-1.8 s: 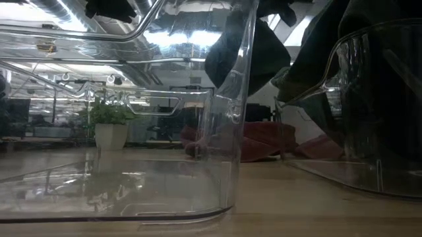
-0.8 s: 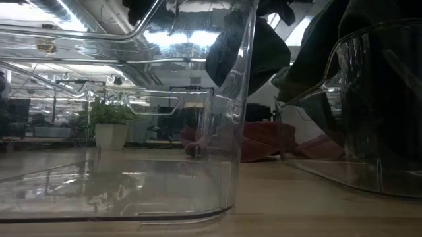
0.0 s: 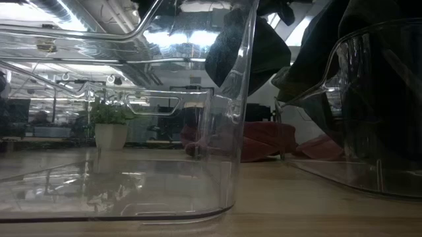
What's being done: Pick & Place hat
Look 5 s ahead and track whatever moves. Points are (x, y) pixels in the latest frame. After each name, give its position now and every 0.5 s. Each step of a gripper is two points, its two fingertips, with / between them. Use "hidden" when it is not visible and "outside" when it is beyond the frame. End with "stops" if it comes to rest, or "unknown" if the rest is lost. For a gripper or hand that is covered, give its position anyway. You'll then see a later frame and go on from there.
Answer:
dark green cap: (248, 50) (247, 49) (245, 43) (235, 31) (232, 24) (226, 14) (225, 9) (227, 18) (237, 35) (239, 38) (239, 38)
robot's left gripper: (182, 12)/(183, 4) outside outside outside outside outside outside outside outside outside outside/(238, 0)
robot's right gripper: (252, 16)/(252, 16) (252, 14)/(252, 14) (250, 9)/(250, 9) outside outside outside outside outside outside (245, 1)/(245, 1) (245, 0)/(245, 0)

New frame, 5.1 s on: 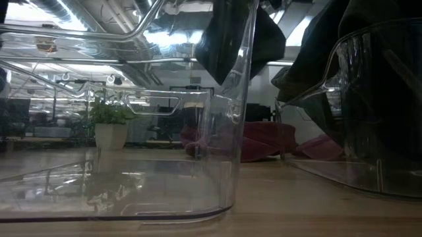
dark green cap: (239, 38) (237, 36) (237, 35) (228, 35) (205, 34) (203, 30) (204, 29) (205, 29) (216, 33) (231, 38) (251, 41)
robot's left gripper: outside/(238, 1) outside/(238, 1) outside (231, 1)/(231, 1) (206, 2)/(206, 2) outside outside outside outside outside outside
robot's right gripper: outside outside outside outside outside outside outside/(237, 8) outside/(234, 4) (232, 5)/(232, 5) (233, 5)/(233, 5) (244, 6)/(244, 6)

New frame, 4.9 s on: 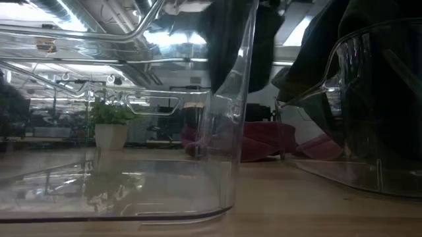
dark green cap: (242, 42) (286, 38) (290, 38) (300, 35) (318, 28) (316, 28) hidden hidden hidden hidden hidden
robot's right gripper: (237, 5)/(237, 5) outside outside outside outside outside outside outside outside outside outside

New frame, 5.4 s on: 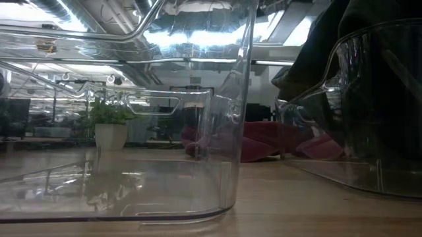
robot's left gripper: outside (147, 5)/(147, 0) (170, 13)/(168, 5) (178, 53)/(174, 47) (183, 91)/(177, 93) (191, 117)/(185, 120) (191, 134)/(185, 138) (196, 137)/(190, 141) (192, 147)/(186, 151) (194, 147)/(189, 152) (188, 153)/(188, 154)

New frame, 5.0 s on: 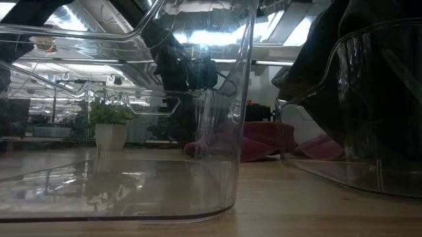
maroon cap: (237, 139) (235, 138) (226, 129) (216, 121) (210, 101) (212, 63) (211, 40) (210, 40) (211, 39) (211, 38) (217, 30)
robot's left gripper: (188, 153)/(188, 154) (193, 124)/(193, 124) (193, 90)/(193, 90) (192, 77)/(192, 78) (190, 61)/(190, 61) (194, 35)/(194, 35) (199, 10)/(199, 10) (200, 8)/(200, 7) (200, 8)/(200, 8) (200, 8)/(200, 8) outside
robot's right gripper: outside outside outside outside (298, 14)/(299, 16) (291, 28)/(292, 30) (272, 13)/(273, 17) outside outside outside/(243, 7) outside/(243, 7)

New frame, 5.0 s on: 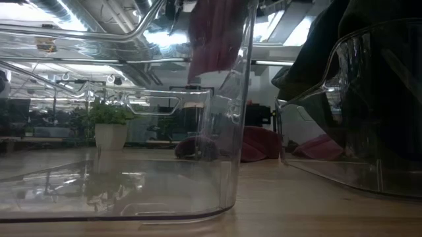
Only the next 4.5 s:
robot's left gripper: outside outside outside (189, 1)/(188, 1) outside outside outside outside outside outside
robot's right gripper: outside/(243, 7) (241, 3)/(241, 3) (248, 6)/(248, 6) outside outside outside outside outside outside outside

